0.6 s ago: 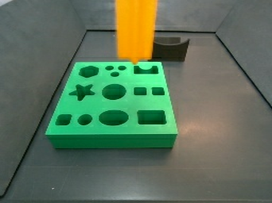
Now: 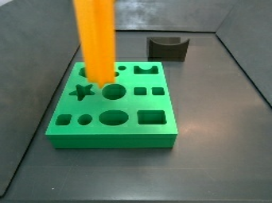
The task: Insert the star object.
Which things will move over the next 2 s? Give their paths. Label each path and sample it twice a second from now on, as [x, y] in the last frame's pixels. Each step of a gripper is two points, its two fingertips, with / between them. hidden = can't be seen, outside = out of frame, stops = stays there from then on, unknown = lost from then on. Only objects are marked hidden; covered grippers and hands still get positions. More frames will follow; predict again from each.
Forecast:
orange star peg: [97, 37] [75, 53] [77, 61] [79, 70] [81, 73]
gripper: outside [58, 12]/[83, 14] [61, 24]/[85, 25] [64, 35]/[87, 36] [66, 40]/[89, 41]

